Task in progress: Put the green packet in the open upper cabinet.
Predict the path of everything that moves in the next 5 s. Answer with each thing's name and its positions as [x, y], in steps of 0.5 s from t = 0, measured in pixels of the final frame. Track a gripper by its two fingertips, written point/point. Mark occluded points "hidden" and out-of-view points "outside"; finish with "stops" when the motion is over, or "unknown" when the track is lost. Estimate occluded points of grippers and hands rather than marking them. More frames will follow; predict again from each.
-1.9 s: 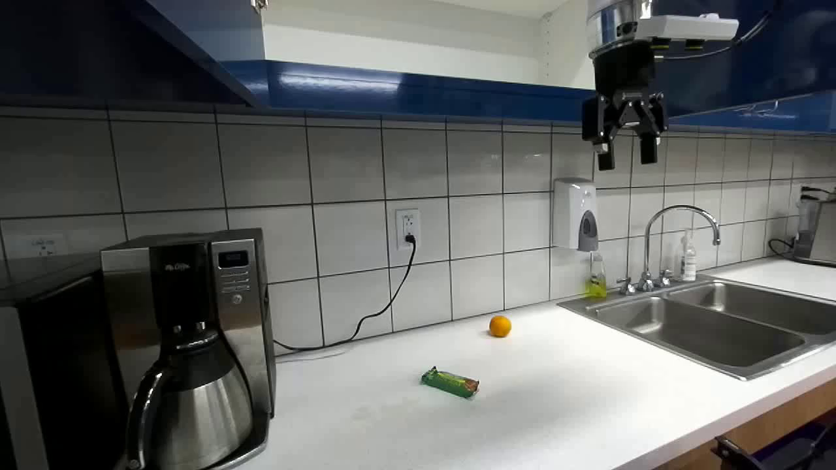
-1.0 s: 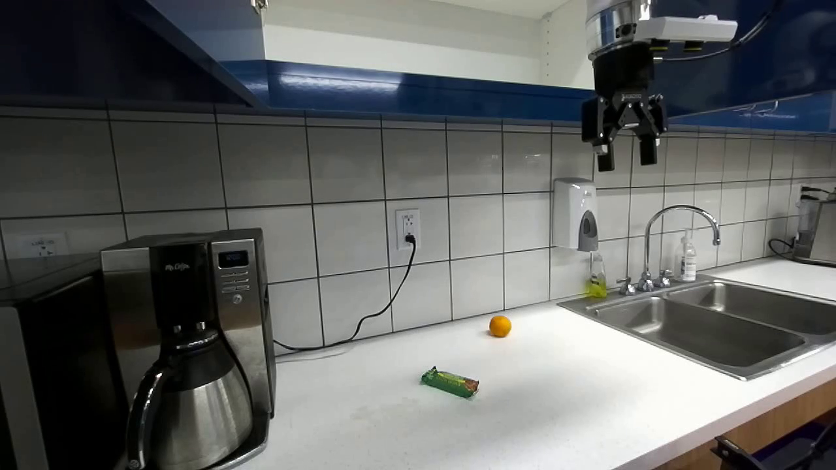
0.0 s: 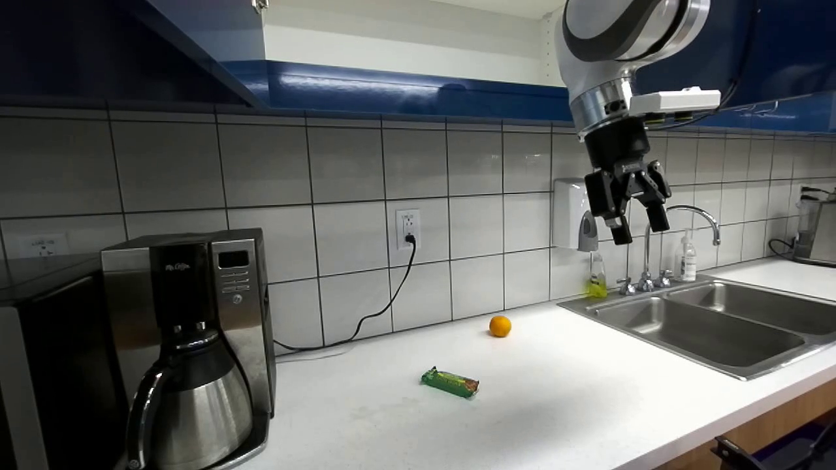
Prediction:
gripper: [657, 231]/[626, 243] [633, 268]/[604, 284] [585, 312]/[558, 329] [539, 328]/[513, 347] [508, 337]/[480, 354] [491, 347]/[466, 367] [478, 363]/[453, 383] [470, 368]/[445, 388] [468, 369]/[443, 389] [466, 371]/[441, 391] [462, 378]/[444, 392]

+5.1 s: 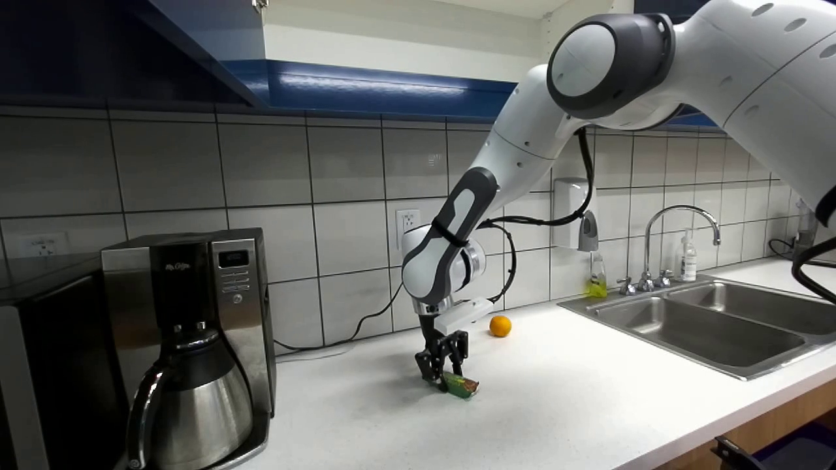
green snack packet: [452, 383] [453, 383] [452, 372] [448, 355] [468, 355] [502, 355] [528, 351] [554, 347] [572, 312] [584, 251] [596, 190]
gripper: [459, 380]/[445, 391] [457, 381]/[446, 390] [455, 374]/[444, 382] [451, 355]/[439, 362] [472, 355]/[460, 363] [504, 355]/[491, 363] [538, 359]/[524, 367] [565, 357]/[552, 366] [577, 323]/[564, 332] [603, 274]/[590, 281] [608, 198]/[593, 202]

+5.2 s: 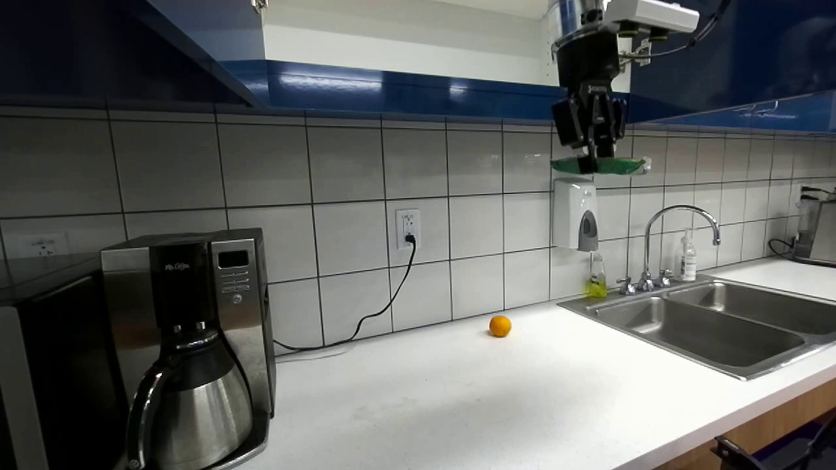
green snack packet: [601, 166] [591, 103] [578, 55] [562, 29] [536, 16] [508, 15] [480, 26] [469, 37] [462, 47] [455, 57] [450, 63]
gripper: [604, 171]/[589, 174] [595, 110]/[579, 110] [584, 61]/[567, 59] [565, 38]/[548, 36] [540, 25]/[523, 22] [515, 22]/[498, 19] [486, 34]/[469, 31] [476, 45]/[459, 43] [469, 54]/[452, 53] [463, 63]/[446, 62] [458, 71]/[442, 70]

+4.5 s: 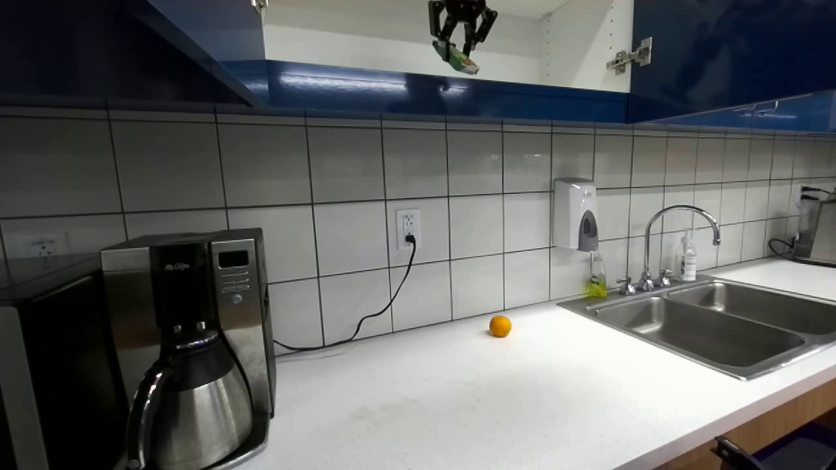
gripper: [463, 64]/[446, 63] [458, 71]/[441, 70] [454, 75]/[438, 74] [460, 78]/[429, 77] [464, 74]/[428, 73] [466, 70]/[430, 69] [473, 63]/[437, 61] [488, 58]/[450, 56] [504, 54]/[465, 52] [524, 48]/[484, 43] [570, 54]/[530, 48]

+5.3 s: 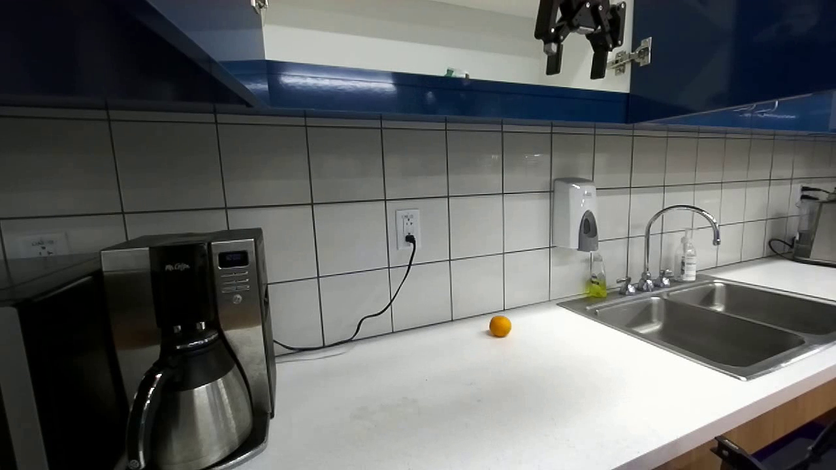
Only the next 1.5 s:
gripper: [594, 79]/[555, 75] [615, 125]/[580, 125] [625, 154]/[590, 156] [624, 154]/[590, 156]

